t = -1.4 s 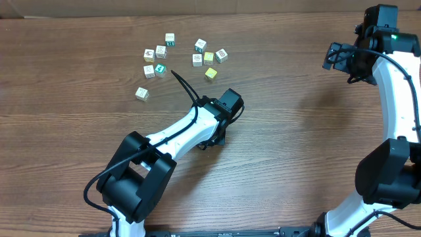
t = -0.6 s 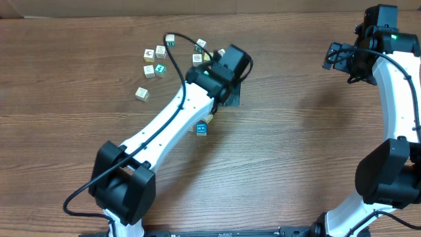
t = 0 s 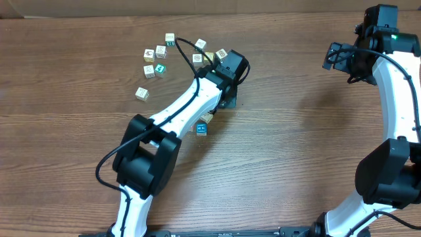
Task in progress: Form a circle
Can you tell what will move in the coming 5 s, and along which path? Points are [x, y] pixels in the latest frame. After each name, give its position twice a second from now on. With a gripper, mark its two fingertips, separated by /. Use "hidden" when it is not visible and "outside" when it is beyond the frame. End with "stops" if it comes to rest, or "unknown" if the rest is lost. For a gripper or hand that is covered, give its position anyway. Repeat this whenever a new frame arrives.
left gripper: [214, 105]/[221, 107] [213, 108]/[219, 109] [212, 110]/[218, 112] [212, 112]/[217, 114] [211, 114]/[216, 115] [213, 110]/[218, 112] [192, 105]/[198, 107] [177, 110]/[182, 111] [175, 121]/[180, 122] stops

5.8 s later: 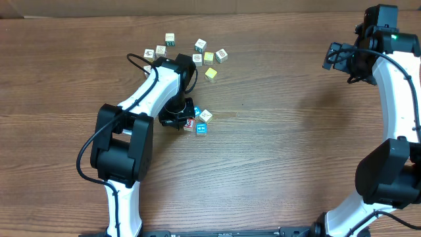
left gripper: [178, 124]/[183, 124] [179, 125]/[184, 125] [179, 125]/[184, 125] [171, 107]/[176, 107] [157, 90]/[162, 89] [138, 92]/[143, 91] [125, 91]/[130, 89] [122, 87]/[127, 85] stops
right gripper: [326, 68]/[328, 63] [326, 68]/[328, 63] [326, 68]/[328, 63] [326, 68]/[328, 63] [324, 68]/[326, 62] [320, 67]/[322, 62] [281, 76]/[281, 71] [226, 104]/[222, 99] [208, 119]/[204, 115] [208, 113]/[204, 111] [208, 111]/[203, 110]

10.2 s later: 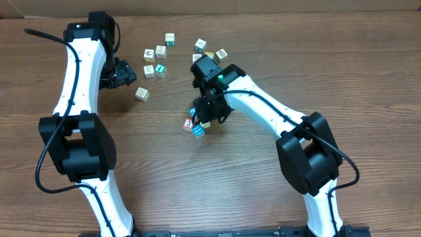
right gripper: [209, 118]/[204, 117] [208, 121]/[203, 120] [207, 122]/[203, 121] [208, 121]/[203, 120] [208, 121]/[204, 119] [209, 120]/[204, 119] [209, 120]/[205, 119] [210, 117]/[205, 115] [214, 112]/[209, 111] [219, 107]/[214, 106] [219, 108]/[215, 107]

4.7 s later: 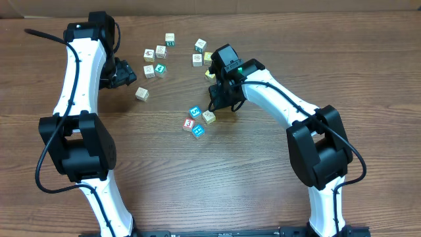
right gripper: [221, 105]/[216, 104] [218, 110]/[214, 109] [218, 113]/[213, 111] [216, 113]/[211, 112] [216, 113]/[211, 112] [215, 113]/[210, 112] [217, 106]/[212, 104] [214, 110]/[210, 108] [198, 135]/[193, 132] [196, 139]/[191, 135] [198, 139]/[194, 136]

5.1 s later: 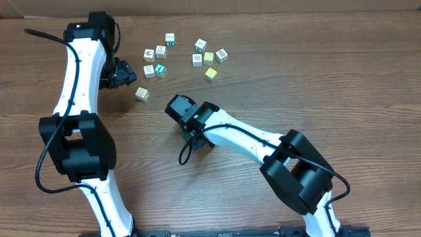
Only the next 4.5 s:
left gripper: [124, 84]/[129, 83] [124, 84]/[129, 83] [124, 84]/[129, 83] [124, 84]/[129, 83] [124, 84]/[129, 83] [124, 84]/[129, 83] [124, 84]/[129, 83] [126, 86]/[131, 84] [146, 96]/[152, 93] [184, 103]/[191, 102]
right gripper: [199, 140]/[194, 136] [202, 139]/[197, 136] [205, 138]/[201, 135] [206, 137]/[201, 134] [206, 137]/[201, 134] [206, 136]/[201, 133] [236, 98]/[234, 93] [279, 77]/[279, 71] [286, 75]/[287, 69] [286, 75]/[287, 69]

